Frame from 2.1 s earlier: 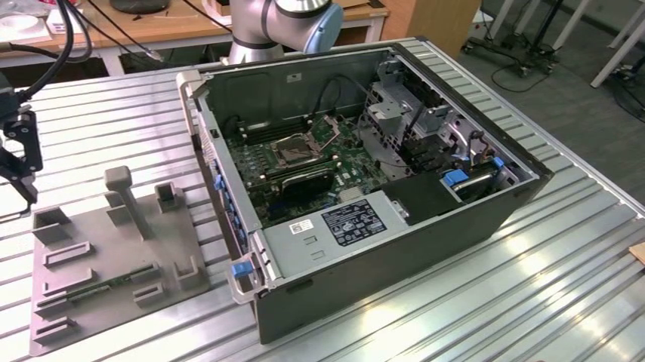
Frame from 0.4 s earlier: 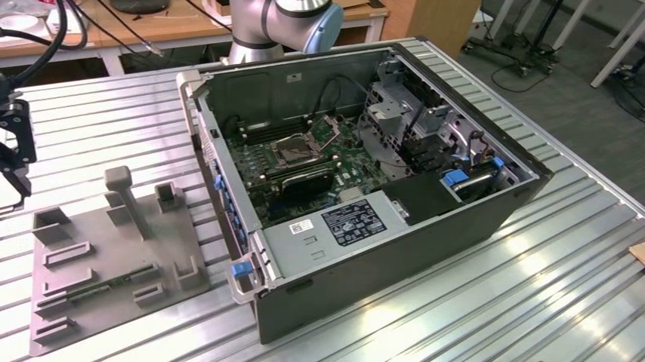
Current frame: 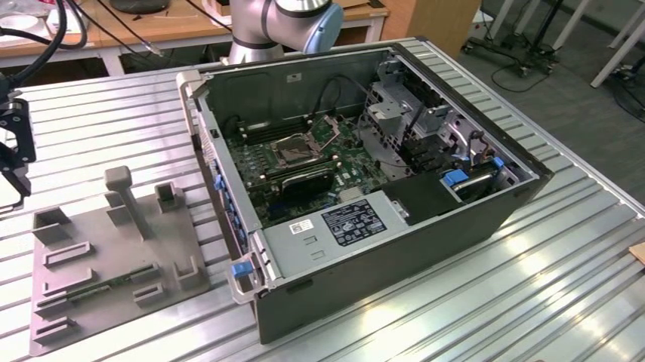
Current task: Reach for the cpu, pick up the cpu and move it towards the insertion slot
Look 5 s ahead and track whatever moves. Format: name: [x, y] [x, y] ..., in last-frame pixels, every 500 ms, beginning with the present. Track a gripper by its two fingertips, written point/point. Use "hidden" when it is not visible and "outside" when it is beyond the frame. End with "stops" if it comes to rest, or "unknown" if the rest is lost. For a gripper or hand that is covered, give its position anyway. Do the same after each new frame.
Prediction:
square silver CPU chip: [0, 196] [0, 195] [0, 193] [0, 190] [0, 189] [0, 188] [0, 186] stops
black two-finger gripper: [0, 209]/[26, 197] [0, 208]/[25, 196] [0, 206]/[24, 194] [0, 203]/[22, 191] [0, 202]/[21, 190] [0, 201]/[20, 189] [0, 199]/[18, 187] stops

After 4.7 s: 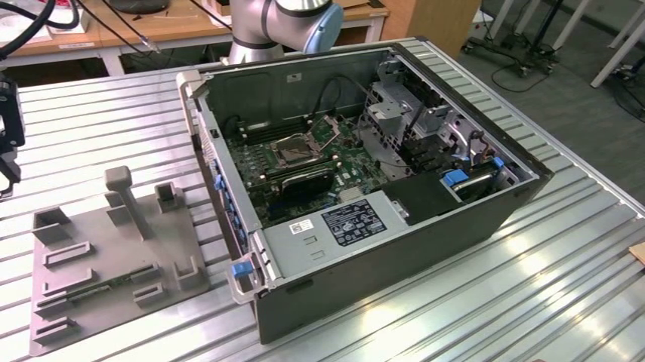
black two-finger gripper: [0, 196]/[16, 184] [0, 195]/[18, 183] [0, 195]/[20, 183] [0, 195]/[22, 182] [0, 194]/[25, 182] [0, 194]/[26, 181] [0, 194]/[27, 181] [0, 193]/[30, 180] stops

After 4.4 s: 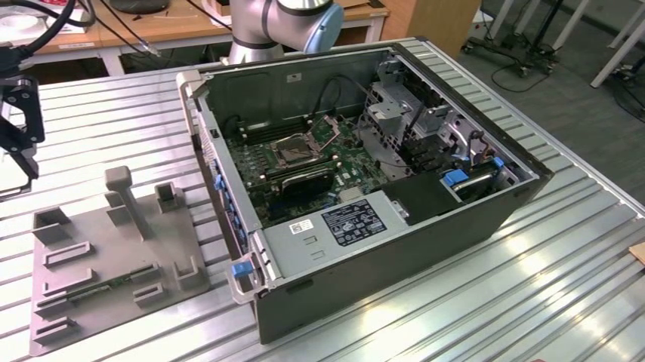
square silver CPU chip: [6, 179] [6, 179] [5, 178] [5, 178] [6, 178] [10, 176] [17, 174] [25, 172] [35, 170] [44, 168] [52, 166]
black two-finger gripper: [0, 192]/[34, 179] [0, 192]/[34, 179] [0, 191]/[34, 178] [0, 191]/[33, 178] [0, 191]/[34, 178] [0, 189]/[38, 177] [1, 187]/[45, 175] [4, 185]/[55, 173] [12, 184]/[64, 171] [21, 181]/[73, 169] [28, 179]/[81, 167]

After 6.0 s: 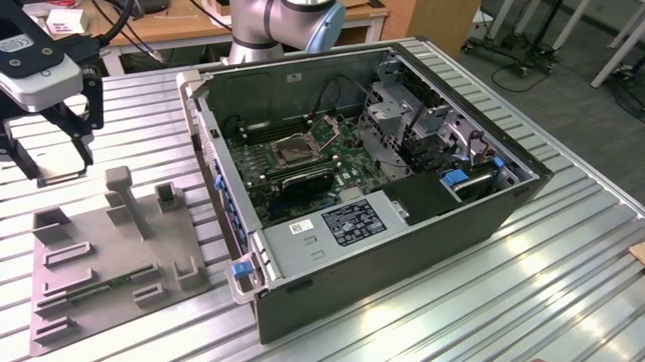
square silver CPU chip: [59, 164] [61, 164] [66, 163] [73, 161] [74, 160] [76, 160] [78, 159] [80, 159] [84, 158] [89, 157] [94, 156]
black two-finger gripper: [36, 178]/[89, 165] [38, 178]/[90, 165] [42, 177]/[95, 164] [49, 175]/[102, 162] [51, 175]/[103, 161] [53, 174]/[105, 161] [55, 174]/[106, 160] [56, 174]/[108, 160] [61, 173]/[112, 159] [66, 171]/[117, 158] [71, 170]/[122, 157]

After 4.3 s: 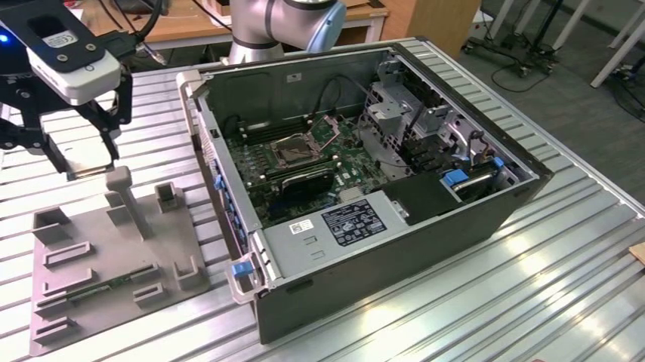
square silver CPU chip: [87, 158] [92, 157] [97, 156] [103, 155] [105, 154] [108, 154] stops
black two-finger gripper: [63, 172]/[115, 159] [69, 171]/[120, 158] [75, 169]/[126, 157] [81, 168]/[131, 156] [83, 167]/[134, 155] [85, 167]/[136, 155] [87, 167]/[137, 154] stops

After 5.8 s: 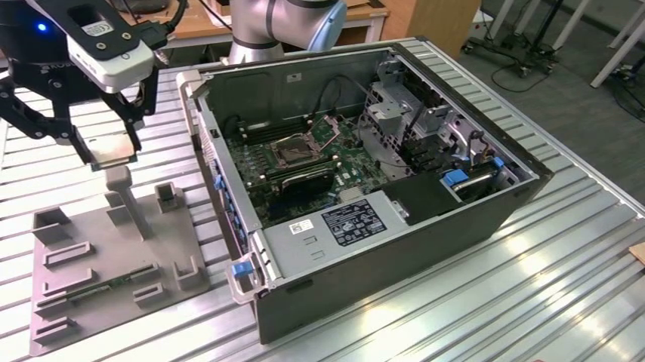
square silver CPU chip: [111, 149] [113, 148] [116, 148] [118, 147] [120, 147] [123, 146] [126, 146] [129, 145] [131, 145] stops
black two-finger gripper: [89, 163]/[138, 150] [91, 162]/[140, 149] [93, 161]/[142, 149] [96, 161]/[145, 148] [98, 160]/[147, 148] [101, 159]/[149, 147] [104, 159]/[153, 147] [107, 158]/[155, 146] [109, 158]/[157, 145] stops

